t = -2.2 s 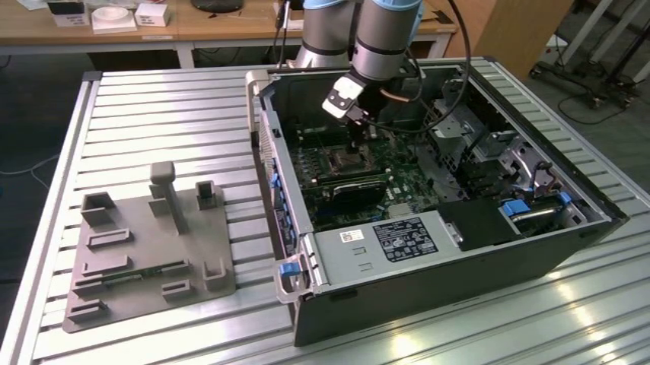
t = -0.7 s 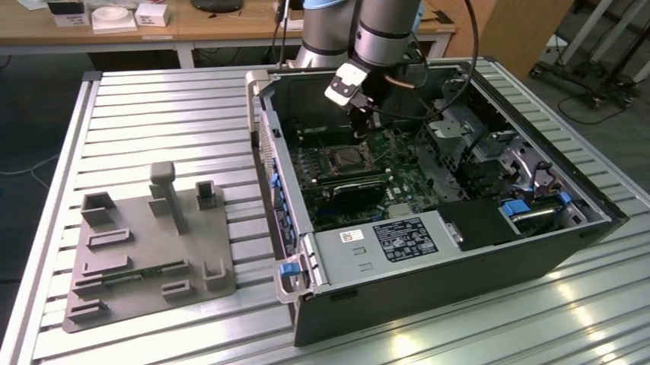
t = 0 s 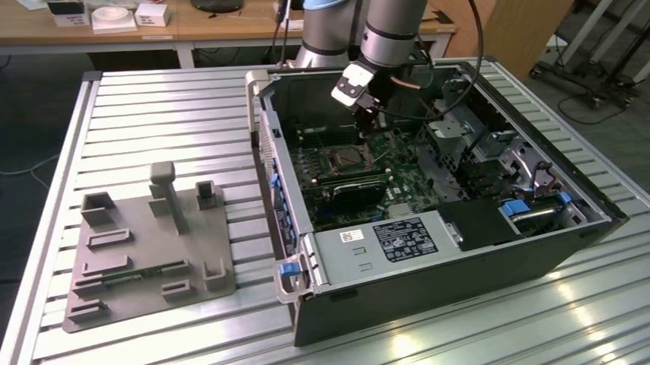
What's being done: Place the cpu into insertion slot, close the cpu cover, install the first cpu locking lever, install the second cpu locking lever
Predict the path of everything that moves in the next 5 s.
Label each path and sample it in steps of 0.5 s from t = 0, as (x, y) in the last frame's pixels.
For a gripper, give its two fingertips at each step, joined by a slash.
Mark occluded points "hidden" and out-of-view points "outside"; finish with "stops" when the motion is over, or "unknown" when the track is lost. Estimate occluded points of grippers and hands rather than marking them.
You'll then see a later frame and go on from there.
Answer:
gripper: (360, 147)/(360, 146) (361, 146)/(361, 146) (362, 144)/(362, 144) (364, 140)/(364, 140) (365, 139)/(365, 139) (368, 139)/(368, 139) (372, 139)/(372, 139) (374, 139)/(374, 139) stops

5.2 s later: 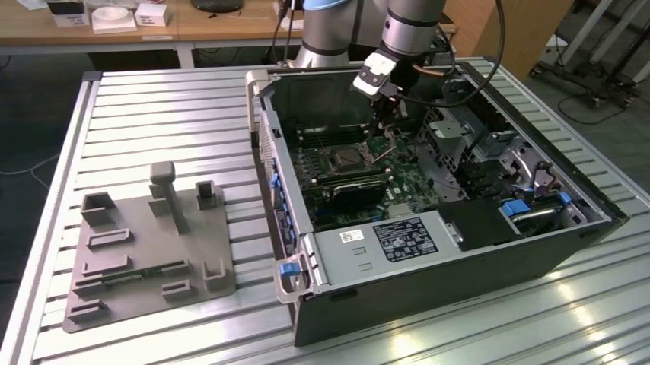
gripper: (378, 138)/(377, 138) (378, 138)/(378, 138) (378, 138)/(378, 138) (381, 137)/(381, 137) (385, 137)/(385, 137) (386, 136)/(386, 136) (387, 135)/(387, 135) stops

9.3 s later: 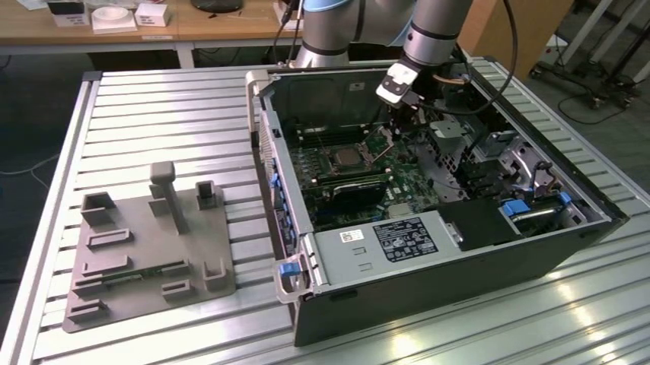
gripper: (394, 142)/(394, 142) (393, 142)/(393, 142) (393, 142)/(393, 142) (390, 143)/(390, 142) (388, 143)/(388, 143) (385, 143)/(385, 143) (383, 143)/(383, 143) (381, 144)/(381, 144) (379, 144)/(379, 144) stops

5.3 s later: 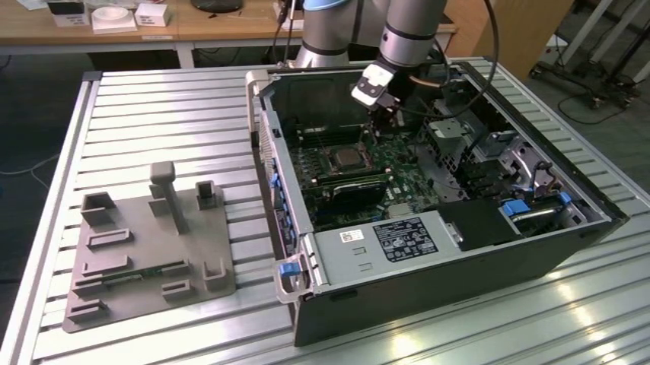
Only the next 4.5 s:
metal CPU socket cover: (366, 140) (364, 140) (358, 146) (348, 156) stops
gripper: (375, 145)/(375, 145) (374, 145)/(374, 145) (373, 145)/(373, 145) (371, 145)/(371, 145) (370, 146)/(370, 146) (366, 147)/(366, 147) (360, 149)/(360, 149) (351, 150)/(351, 150) (343, 152)/(343, 152) (339, 155)/(339, 155)

